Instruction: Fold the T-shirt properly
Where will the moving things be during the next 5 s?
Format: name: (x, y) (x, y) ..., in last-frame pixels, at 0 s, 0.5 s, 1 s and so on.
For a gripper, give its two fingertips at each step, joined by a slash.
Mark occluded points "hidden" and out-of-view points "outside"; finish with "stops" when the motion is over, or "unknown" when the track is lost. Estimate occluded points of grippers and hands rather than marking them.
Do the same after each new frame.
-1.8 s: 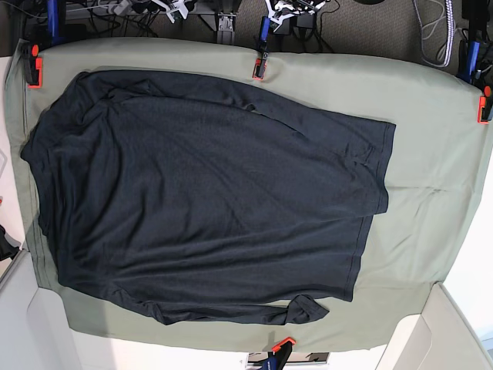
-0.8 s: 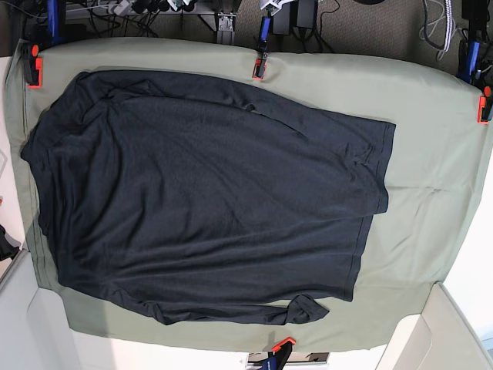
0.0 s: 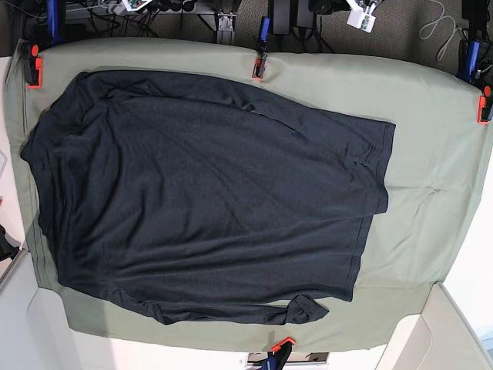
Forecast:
dark navy long-sleeved T-shirt: (197, 197) (197, 197) (197, 197) (197, 197) (197, 197) (197, 197) (197, 197) (196, 197) (197, 201) (200, 206) (199, 230)
robot's left gripper: (315, 15)/(305, 11) (361, 57)/(340, 45) (374, 79)/(349, 61) (375, 89)/(350, 71) (380, 96)/(355, 80) (391, 128)/(368, 119) (390, 140)/(367, 134) (354, 141)/(330, 134) (344, 133)/(342, 132) (372, 148)/(370, 147) (378, 190)/(376, 189)
robot's right gripper: (164, 9)/(155, 14) (85, 87)/(61, 91) (63, 109)/(38, 106) (70, 103)/(46, 96) (73, 109)/(50, 100) (74, 108)/(51, 99) (74, 108)/(51, 99) (74, 108)/(51, 99) (72, 103)/(72, 103) (37, 133)/(36, 133) (45, 175)/(45, 174)

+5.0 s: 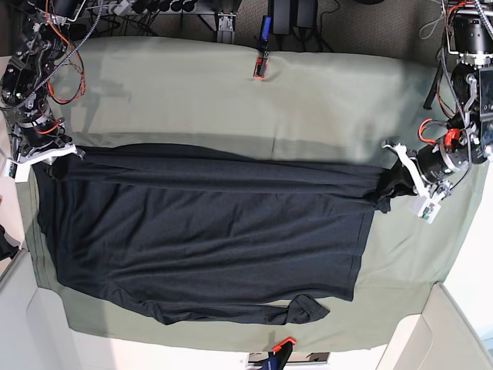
robot's left gripper: (378, 190)/(376, 189) (379, 210)/(358, 201) (392, 221)/(375, 216) (374, 164)/(357, 157) (355, 163)/(337, 155) (362, 192)/(345, 190) (385, 200)/(366, 204) (411, 205)/(392, 210) (402, 205)/(382, 208) (364, 207)/(343, 208) (355, 205)/(352, 205)
robot's right gripper: (45, 175)/(45, 174) (63, 193)/(52, 187) (42, 187)/(22, 175) (46, 150)/(29, 135) (58, 179)/(44, 162) (63, 182)/(48, 166) (64, 181)/(49, 165) (65, 181)/(50, 165) (65, 181)/(50, 165) (66, 182)/(51, 167) (75, 186)/(70, 182)

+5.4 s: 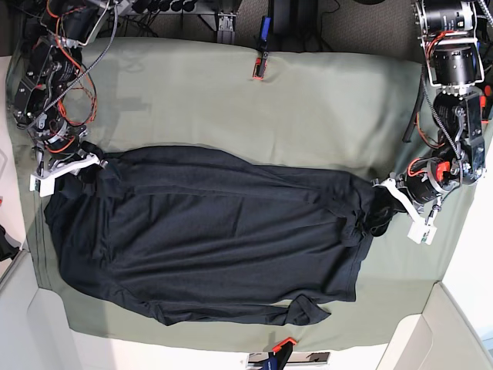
dark navy long-sleeved T-shirt: (200, 233) (207, 209) (212, 181) (210, 176) (210, 174) (210, 174) (210, 174) (210, 174) (209, 174) (208, 169) (204, 158)
robot's left gripper: (362, 203)/(360, 202) (404, 174)/(402, 173) (403, 131)/(402, 130) (409, 129)/(396, 120) (408, 140)/(393, 130) (405, 187)/(389, 177) (391, 219)/(376, 212) (396, 235)/(378, 235) (367, 232)/(365, 232) (381, 250)/(379, 249) (388, 222)/(387, 220)
robot's right gripper: (80, 179)/(78, 178) (67, 136)/(66, 136) (36, 115)/(35, 114) (37, 111)/(30, 109) (42, 125)/(21, 121) (14, 195)/outside (63, 233)/(45, 224) (85, 224)/(66, 218) (74, 221)/(73, 221) (63, 234)/(62, 234) (51, 199)/(50, 199)

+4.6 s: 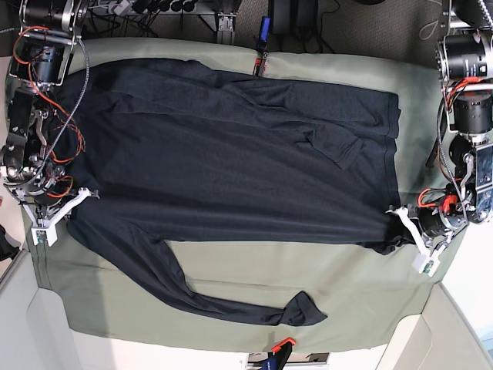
dark navy long-sleeved T-shirt: (208, 168) (203, 155) (197, 148) (196, 147) (196, 147) (199, 145) (200, 144) (203, 135) stops
robot's left gripper: (383, 245)/(382, 244) (389, 217)/(387, 215) (388, 177)/(386, 176) (386, 180)/(372, 169) (383, 171)/(369, 161) (381, 168)/(367, 158) (381, 172)/(367, 161) (378, 170)/(364, 160) (372, 177)/(358, 167) (370, 171)/(357, 161) (370, 166)/(356, 156)
robot's right gripper: (62, 224)/(61, 223) (46, 193)/(45, 193) (46, 173)/(43, 173) (48, 237)/(25, 229) (105, 241)/(82, 238) (133, 243)/(110, 240) (129, 237)/(129, 237) (134, 192)/(133, 192) (157, 167)/(128, 180) (177, 244)/(147, 248) (190, 227)/(188, 228)

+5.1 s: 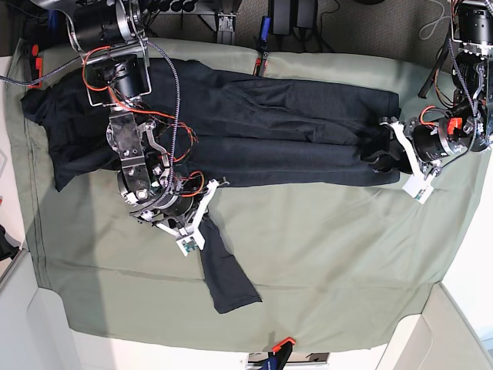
robot's left gripper: (370, 167)/(356, 156) (370, 170)/(357, 160) (366, 203)/(346, 189) (294, 218)/(273, 204) (276, 210)/(260, 200) (287, 222)/(286, 221) (319, 147)/(318, 145) (371, 144)/(355, 126) (416, 166)/(396, 157) (404, 146)/(390, 149) (378, 141)/(366, 143)
robot's right gripper: (194, 227)/(192, 227) (268, 166)/(267, 168) (266, 145)/(235, 167) (152, 180)/(120, 184) (138, 172)/(106, 177) stops

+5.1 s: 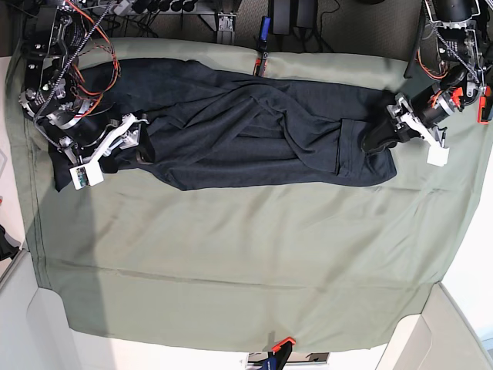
dark navy long-sleeved T-shirt: (205, 126) (203, 126) (217, 127) (204, 124) (188, 123) (187, 123) (189, 123) (188, 123) (188, 123) (185, 123) (179, 123)
robot's left gripper: (370, 141)/(356, 141) (348, 142)/(347, 142) (391, 175)/(389, 174) (279, 141)/(278, 139) (211, 133)/(202, 121) (215, 164)/(198, 138) (347, 167)/(327, 151) (356, 111)/(338, 99) (321, 95)/(304, 82) (298, 121)/(282, 106) (248, 132)/(231, 113)

